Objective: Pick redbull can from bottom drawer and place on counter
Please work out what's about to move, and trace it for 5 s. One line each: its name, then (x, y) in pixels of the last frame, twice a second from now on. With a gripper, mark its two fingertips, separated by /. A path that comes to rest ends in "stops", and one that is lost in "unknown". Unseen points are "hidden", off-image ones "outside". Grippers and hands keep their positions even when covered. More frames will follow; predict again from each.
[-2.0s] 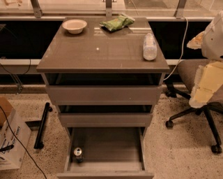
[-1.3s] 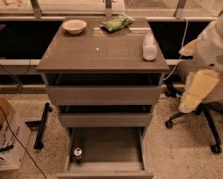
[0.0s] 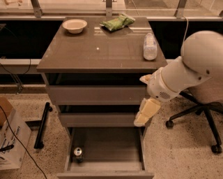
robot gripper: (138, 125)/(140, 79) (128, 130)/(134, 89) (123, 132)/(131, 91) (110, 137)/(121, 100) (103, 141)/(114, 106) (98, 144)/(111, 112) (94, 148)/(107, 117) (94, 151)/(106, 122) (93, 156)/(103, 128) (91, 157)/(101, 129) (89, 157)/(98, 130)

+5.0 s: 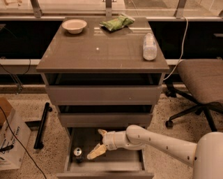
Red Bull can: (79, 155) (79, 155) (79, 155) (79, 155) (79, 155) (79, 155) (79, 155) (79, 154) (79, 154) (84, 148) (89, 142)
robot gripper: (89, 157)/(98, 130) (85, 160)/(95, 133) (82, 162)/(93, 135) (78, 162)/(91, 136) (75, 162)/(89, 137) (73, 161)/(87, 138) (71, 161)/(86, 139) (72, 157)/(81, 143) (73, 153)/(76, 146) (78, 148)/(81, 140) (83, 143)/(86, 134)

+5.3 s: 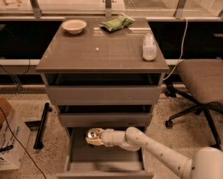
Red Bull can: (92, 138) (98, 131) (103, 123) (105, 114) (106, 103) (106, 92) (108, 82) (110, 70) (113, 57) (113, 49) (116, 45)
robot gripper: (86, 140)/(90, 130) (93, 135)/(93, 124) (98, 130)/(96, 117) (100, 123)/(96, 108) (100, 113)/(96, 98) (100, 103)/(95, 87) (101, 92)/(97, 76) (102, 81)/(100, 64) (104, 67)/(102, 50) (105, 60)/(103, 43) (109, 56)/(107, 40)

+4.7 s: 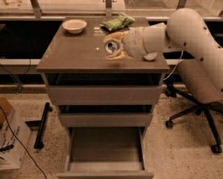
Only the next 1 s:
Red Bull can: (114, 47) (117, 45) (121, 43)
robot gripper: (106, 57)/(104, 41) (111, 55)/(109, 39) (116, 52)/(113, 38)

